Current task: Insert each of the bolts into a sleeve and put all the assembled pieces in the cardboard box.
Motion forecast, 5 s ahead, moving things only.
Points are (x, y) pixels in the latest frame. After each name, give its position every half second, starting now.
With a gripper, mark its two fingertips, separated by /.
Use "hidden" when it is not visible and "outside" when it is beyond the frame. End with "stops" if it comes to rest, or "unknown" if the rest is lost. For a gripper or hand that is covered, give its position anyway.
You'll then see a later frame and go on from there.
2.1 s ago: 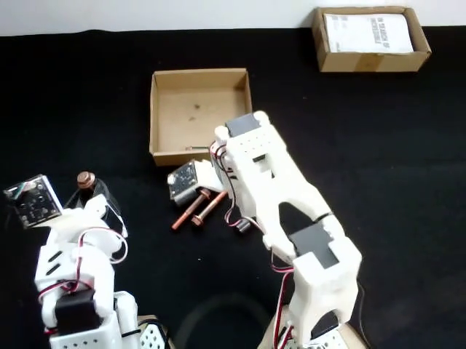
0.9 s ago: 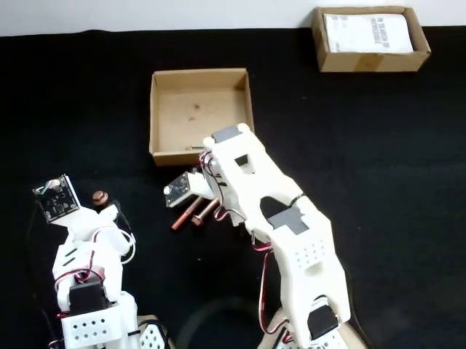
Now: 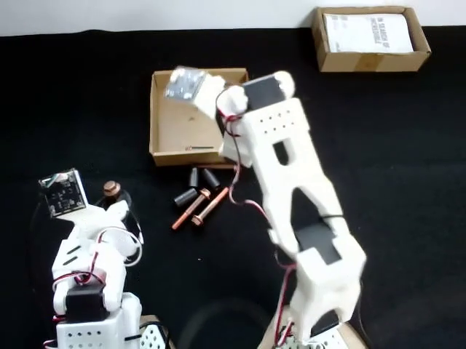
copper bolt: (112, 195) (134, 193) (163, 183) (213, 143) (268, 132) (293, 133) (294, 143) (289, 153) (281, 174) (285, 182) (291, 153)
black sleeve: hidden (274, 119) (309, 201) (292, 195) (286, 191) (285, 189) (284, 189) (284, 189) hidden (285, 185) (291, 157)
left gripper: (108, 197)/(123, 191) (129, 196)/(144, 192) (160, 188)/(175, 186) (209, 147)/(224, 146) (262, 133)/(278, 133) (288, 133)/(303, 134) (289, 144)/(303, 144) (284, 154)/(298, 155) (273, 177)/(290, 179) (244, 190)/(265, 199) (152, 175)/(166, 178)
right gripper: (235, 146)/(248, 139) (260, 124)/(283, 116) (299, 204)/(318, 196) (281, 194)/(301, 189) (275, 188)/(294, 184) (274, 186)/(293, 182) (273, 187)/(292, 182) (272, 187)/(292, 182) (272, 187)/(292, 183) (273, 181)/(294, 178) (279, 153)/(300, 151)

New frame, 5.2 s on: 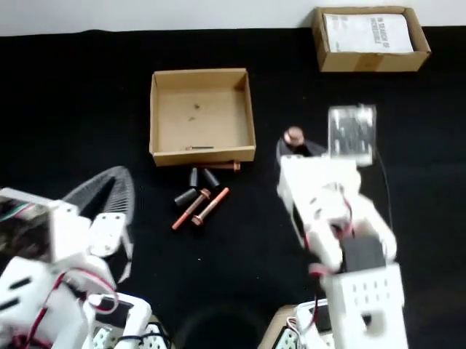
shallow open cardboard box: (202, 116) (202, 116) (202, 116) (206, 117) (220, 119) stops
copper bolt: (293, 141) (245, 76) hidden hidden hidden hidden (262, 131) stops
black sleeve: (293, 145) hidden hidden hidden hidden hidden (264, 126) stops
copper bolt: (218, 167) (218, 167) (218, 167) (217, 170) (214, 177) (216, 177) hidden hidden hidden hidden hidden
copper bolt: (210, 207) (210, 207) (210, 207) (210, 207) (209, 209) (209, 209) (209, 209) (209, 212) (210, 216) stops
left gripper: (116, 169)/(126, 169) (49, 188)/(56, 188) (55, 206)/(64, 206) (70, 220)/(78, 217) (67, 217)/(75, 214) stops
right gripper: (281, 141)/(303, 140) (240, 85)/(254, 77) (211, 121)/(224, 112) (209, 152)/(225, 144) (212, 153)/(241, 144) (205, 151)/(231, 139) (200, 177)/(224, 164) (201, 192)/(223, 177) (203, 194)/(222, 178) (202, 190)/(222, 175) (202, 187)/(222, 173)

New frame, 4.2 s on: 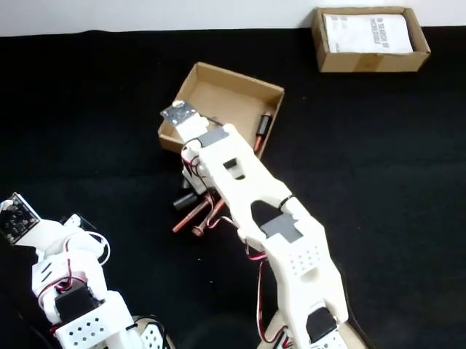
black sleeve: hidden hidden (210, 185) hidden hidden hidden hidden (302, 81) (380, 167) (438, 241) (439, 257)
left gripper: (67, 217)/(75, 214) (67, 217)/(75, 214) (67, 217)/(75, 214) (67, 217)/(75, 214) (67, 217)/(75, 214) (67, 217)/(75, 214) (72, 219)/(80, 216) (87, 227)/(95, 224) (101, 226)/(110, 225) (131, 214)/(141, 215) (170, 193)/(181, 196)
right gripper: (202, 192)/(221, 176) (202, 189)/(222, 174) (202, 186)/(222, 172) (202, 186)/(219, 175) (202, 187)/(216, 177) (199, 164)/(212, 156) (208, 114)/(222, 107) (276, 93)/(297, 88) (370, 166)/(387, 170) (431, 235)/(445, 245) (433, 251)/(448, 261)

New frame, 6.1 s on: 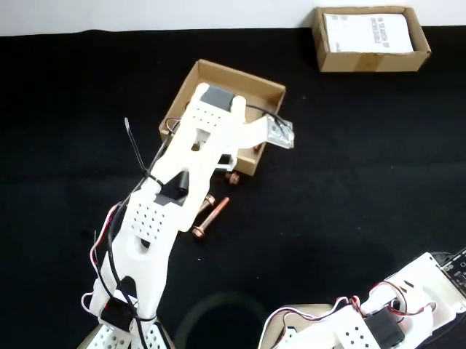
shallow open cardboard box: (222, 116) (223, 116) (224, 114) (227, 109) stops
copper bolt: (262, 131) (263, 130) (266, 125) (269, 118) stops
black sleeve: (264, 124) (265, 123) (266, 119) (269, 111) (269, 110) stops
copper bolt: (218, 172) (218, 172) hidden hidden (219, 172) (219, 172) (221, 169) hidden (203, 52) (218, 71) (244, 101)
black sleeve: hidden hidden hidden hidden hidden hidden (427, 247) (385, 223) (326, 195) (297, 185) (284, 183)
left gripper: (208, 168)/(222, 164) (211, 171)/(226, 167) (216, 173)/(231, 171) (223, 174)/(238, 175) (218, 170)/(232, 171) (213, 170)/(226, 171) (218, 168)/(228, 171) (230, 127)/(241, 132) (214, 75)/(227, 77) (214, 75)/(229, 75) (239, 103)/(254, 103)
right gripper: (438, 254)/(451, 262) (438, 254)/(451, 262) (437, 253)/(451, 261) (436, 251)/(450, 259) (432, 247)/(446, 254) (430, 246)/(444, 252) (422, 242)/(438, 248) (374, 216)/(394, 223) (314, 189)/(335, 193) (285, 182)/(306, 182) (271, 181)/(292, 179)

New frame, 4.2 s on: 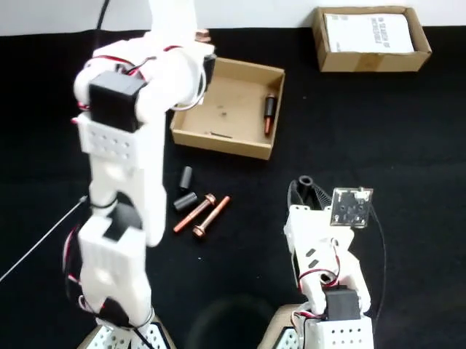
copper bolt: (203, 52) (229, 83) (254, 113) (271, 132) (274, 141) (273, 153) (271, 166) (275, 184) (297, 174) hidden hidden
black sleeve: (305, 186) (292, 184) (279, 183) (271, 182) (271, 182) hidden hidden (275, 188) (297, 178) hidden hidden
left gripper: (199, 58)/(213, 58) (224, 86)/(239, 86) (249, 115)/(264, 115) (266, 132)/(282, 132) (269, 143)/(285, 143) (269, 155)/(283, 156) (267, 168)/(281, 168) (266, 193)/(293, 207) (151, 190)/(157, 193) (134, 196)/(141, 198) (117, 202)/(126, 202)
right gripper: (293, 182)/(314, 184) (280, 181)/(300, 181) (266, 181)/(286, 177) (258, 181)/(278, 175) (258, 181)/(278, 175) (258, 181)/(278, 175) (258, 181)/(278, 175) (262, 186)/(283, 181) (282, 170)/(307, 174) (267, 152)/(285, 150) (252, 133)/(264, 125)

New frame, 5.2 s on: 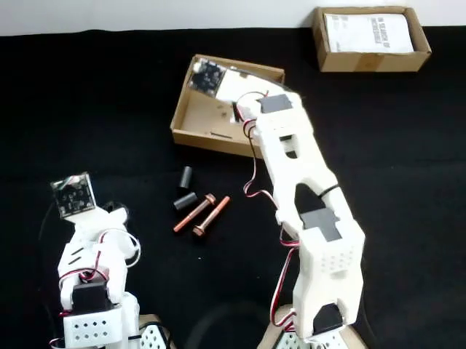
left gripper: (110, 204)/(119, 204) (110, 205)/(119, 205) (110, 206)/(119, 206) (110, 206)/(119, 206) (110, 206)/(119, 206) (110, 206)/(119, 206) (111, 207)/(121, 207) (114, 209)/(124, 209) (125, 214)/(135, 214) (150, 213)/(162, 214) (179, 214)/(192, 220)
right gripper: (245, 126)/(256, 116) (231, 136)/(248, 122) (206, 148)/(228, 133) (183, 161)/(206, 154) (176, 177)/(199, 173) (177, 181)/(195, 178) (192, 163)/(207, 162) (226, 121)/(241, 119) (279, 148)/(294, 150) (320, 200)/(334, 206) (332, 224)/(346, 231)

